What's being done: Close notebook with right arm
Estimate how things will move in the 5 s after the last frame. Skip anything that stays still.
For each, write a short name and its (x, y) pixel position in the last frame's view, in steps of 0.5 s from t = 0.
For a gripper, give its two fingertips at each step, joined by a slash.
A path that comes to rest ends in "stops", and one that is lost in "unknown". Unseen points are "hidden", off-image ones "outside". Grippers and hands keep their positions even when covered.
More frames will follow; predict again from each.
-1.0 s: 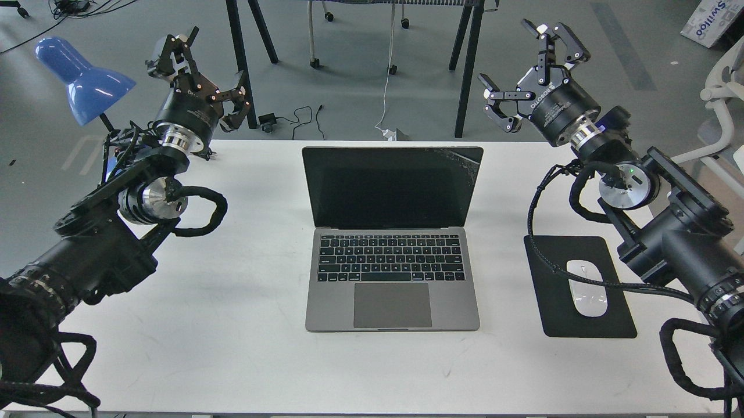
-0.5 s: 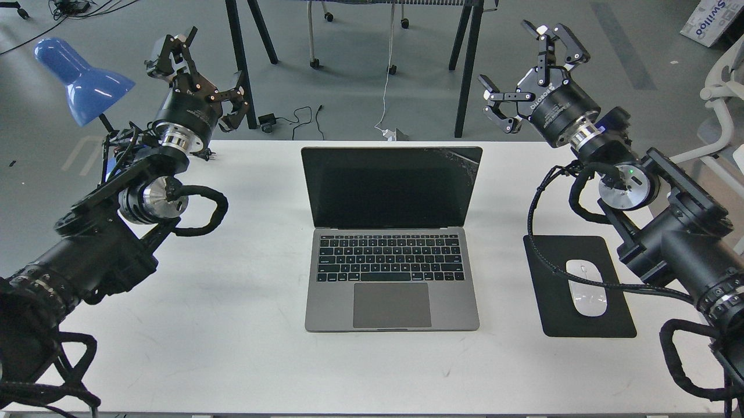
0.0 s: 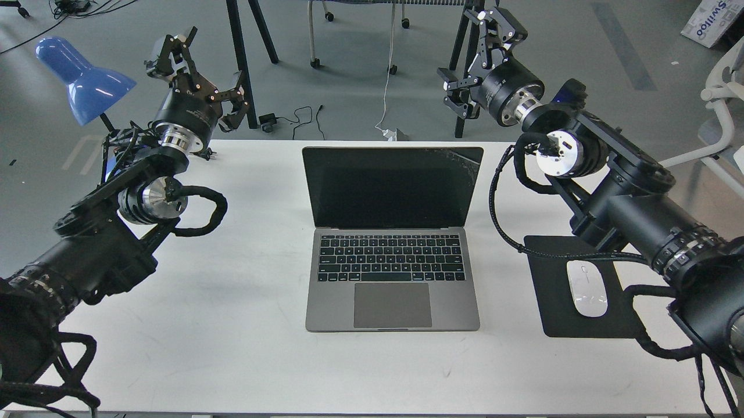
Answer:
grey laptop: (392, 239) (392, 239) (392, 239) (392, 240) (392, 241) (393, 248) (392, 268) (393, 279) stops
robot's right gripper: (467, 14)/(441, 67) (461, 22)/(450, 74) (462, 34)/(460, 84) (441, 53)/(446, 100) (421, 72)/(430, 117) (394, 104)/(408, 147) (352, 129)/(370, 171) (357, 192)/(382, 227) (370, 244)/(399, 274) (385, 269)/(416, 295) (374, 179)/(398, 213)

